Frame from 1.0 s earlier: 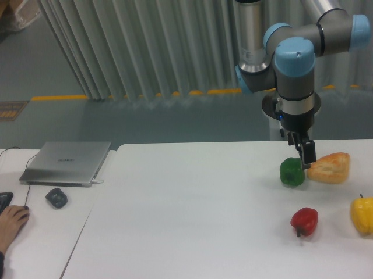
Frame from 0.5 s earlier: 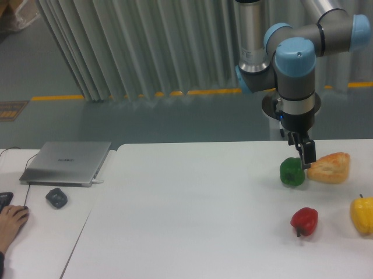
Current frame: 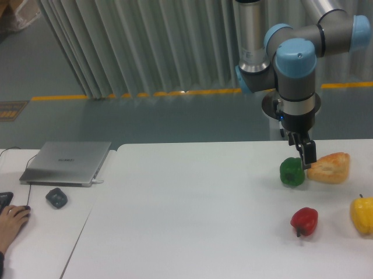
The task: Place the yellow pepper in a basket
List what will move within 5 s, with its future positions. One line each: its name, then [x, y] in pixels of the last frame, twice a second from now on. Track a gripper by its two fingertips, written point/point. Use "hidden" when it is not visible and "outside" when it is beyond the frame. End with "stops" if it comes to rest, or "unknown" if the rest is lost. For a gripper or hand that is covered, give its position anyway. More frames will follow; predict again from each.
gripper: [305, 168]/[292, 147] [306, 169]/[294, 147] [314, 165]/[294, 146] [345, 184]/[308, 177] outside/[335, 197] outside/[339, 210] outside/[349, 210] outside/[349, 212] outside/[352, 212] outside/[357, 216] outside/[362, 215]

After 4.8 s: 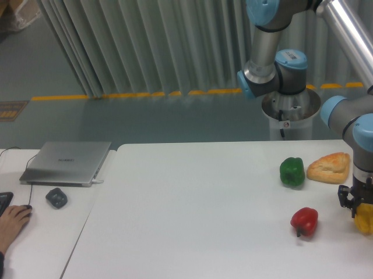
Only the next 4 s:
gripper: outside/[361, 217] [366, 206]/[348, 202] outside outside outside outside outside outside outside/[351, 167]

